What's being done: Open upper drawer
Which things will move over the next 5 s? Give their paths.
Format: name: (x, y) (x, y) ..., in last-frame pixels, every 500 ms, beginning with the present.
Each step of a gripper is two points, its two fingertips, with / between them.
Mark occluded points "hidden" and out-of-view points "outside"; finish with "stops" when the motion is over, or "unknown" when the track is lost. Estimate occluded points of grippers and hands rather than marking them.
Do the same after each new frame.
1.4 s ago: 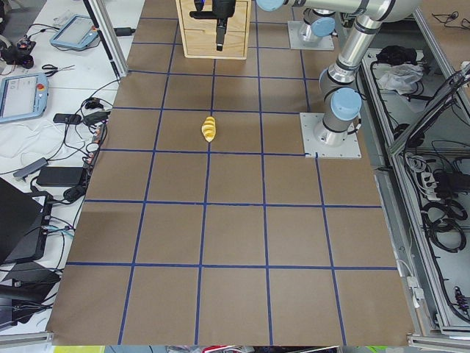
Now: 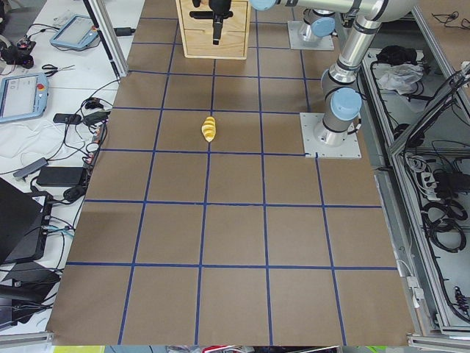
wooden drawer with black handle: (214, 9) (214, 9) (214, 9) (214, 9) (214, 9) (214, 9) (214, 9) (214, 9) (213, 13) (213, 17) (213, 20)
robot gripper: (216, 44)/(216, 40) (210, 37)/(212, 33) (212, 34)/(214, 31) (214, 32)/(217, 29) (215, 33)/(218, 30) (215, 34)/(218, 31) (215, 35)/(217, 32) (213, 36)/(215, 33) (210, 41)/(212, 38) (208, 46)/(209, 44) (205, 50)/(206, 48)

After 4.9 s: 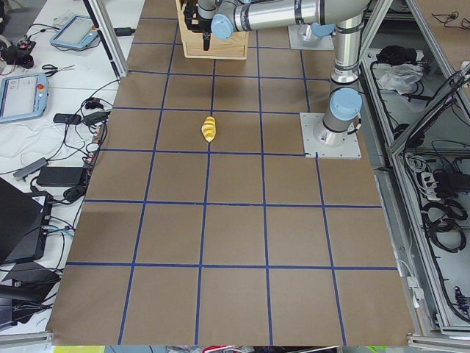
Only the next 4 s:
wooden drawer with black handle: (213, 20) (213, 22) (213, 26) (212, 30) stops
robot gripper: (206, 50)/(207, 48) (203, 52)/(204, 50) (202, 56)/(203, 54) (201, 60)/(202, 57) (201, 61)/(202, 58) (206, 55)/(207, 52) (211, 53)/(211, 49) (215, 51)/(216, 47) (219, 49)/(220, 44)

